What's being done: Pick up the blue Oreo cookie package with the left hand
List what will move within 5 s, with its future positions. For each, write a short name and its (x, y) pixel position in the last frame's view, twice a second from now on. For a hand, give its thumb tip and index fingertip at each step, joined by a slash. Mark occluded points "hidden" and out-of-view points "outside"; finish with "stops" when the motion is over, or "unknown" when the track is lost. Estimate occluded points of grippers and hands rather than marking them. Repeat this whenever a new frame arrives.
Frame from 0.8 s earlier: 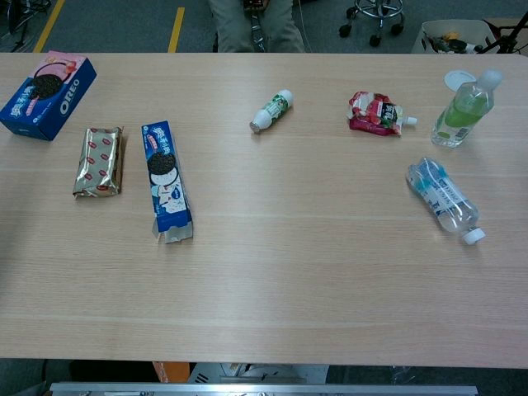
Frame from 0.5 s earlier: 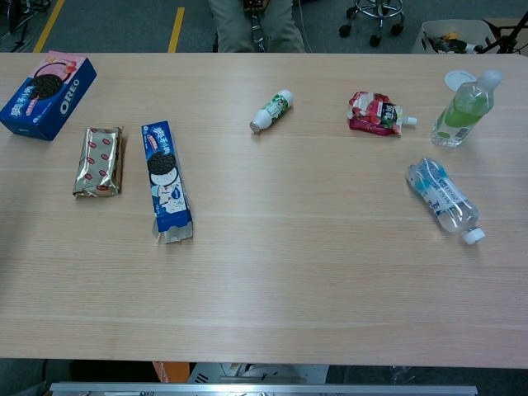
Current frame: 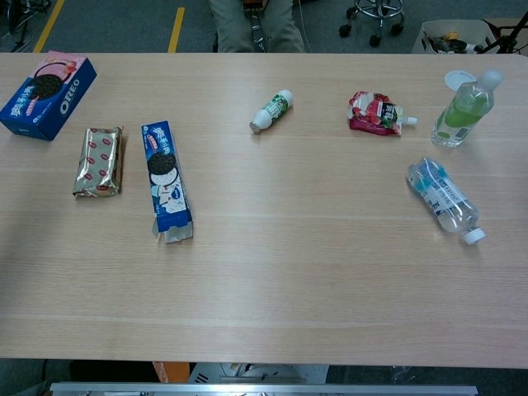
slim blue Oreo carton: (167, 181) (167, 181) (167, 181) (167, 181) (167, 181) (166, 181) (166, 181) (160, 139) (134, 101) (125, 100) (116, 106)
small dark blue cookie packet: hidden hidden hidden hidden hidden hidden hidden hidden (195, 175) (223, 193) (246, 208)
five-fingered robot hand: outside (74, 172)/(116, 100) (121, 184)/(178, 136) (135, 181)/(194, 147) (139, 180)/(191, 152) (143, 179)/(187, 158) (147, 176)/(181, 160) (142, 138)/(172, 119) (120, 105)/(153, 86) (109, 107)/(141, 84) (99, 117)/(130, 92)

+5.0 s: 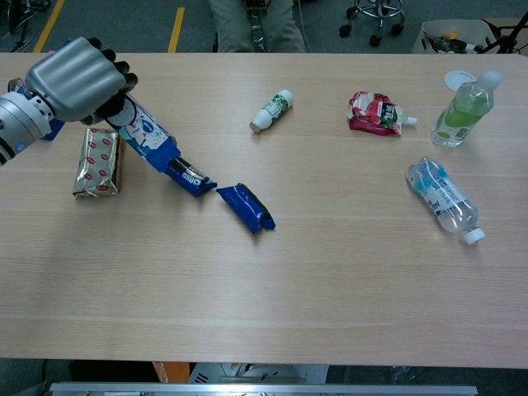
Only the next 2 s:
slim blue Oreo carton: (116, 106) (126, 176) (128, 195) (137, 196) (144, 196)
five-fingered robot hand: (99, 117)/(130, 92) (101, 171)/(141, 154) (102, 191)/(146, 174) (68, 158)/(100, 108) (41, 131)/(64, 55)

